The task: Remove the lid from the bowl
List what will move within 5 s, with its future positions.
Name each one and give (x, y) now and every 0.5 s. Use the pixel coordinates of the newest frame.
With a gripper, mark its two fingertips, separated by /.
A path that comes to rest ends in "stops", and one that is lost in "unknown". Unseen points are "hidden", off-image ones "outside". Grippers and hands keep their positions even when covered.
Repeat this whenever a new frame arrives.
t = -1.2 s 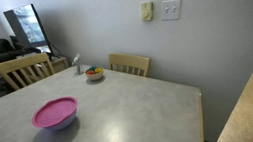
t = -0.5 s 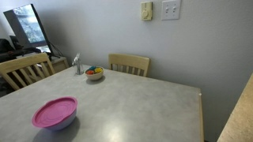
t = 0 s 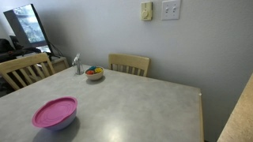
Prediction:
pink plastic lid: (55, 112) (55, 112) (55, 112) (55, 112) (55, 112) (55, 112) (54, 112) (53, 112) (52, 112) (51, 114) (47, 115)
robot gripper: outside outside outside (22, 90)/(24, 84) (33, 96)/(35, 89) (44, 102)/(45, 95) (50, 105)/(51, 98) (52, 104)/(53, 100) (54, 103)/(55, 102) (54, 103)/(54, 101) (50, 101)/(50, 99)

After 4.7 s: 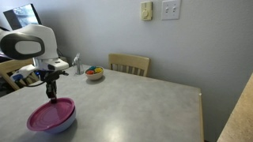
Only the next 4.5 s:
pink plastic lid: (51, 114) (45, 115) (42, 115) (58, 118) (83, 120) (97, 123) (103, 130) (104, 134) stops
robot gripper: (54, 103)/(54, 101) (48, 100)/(48, 98) (46, 98)/(46, 96) (61, 99)/(62, 97) (80, 101)/(81, 100) (92, 106)/(93, 105) (96, 116)/(97, 114) (98, 121)/(99, 119) (98, 120)/(100, 118) (98, 118)/(100, 116)

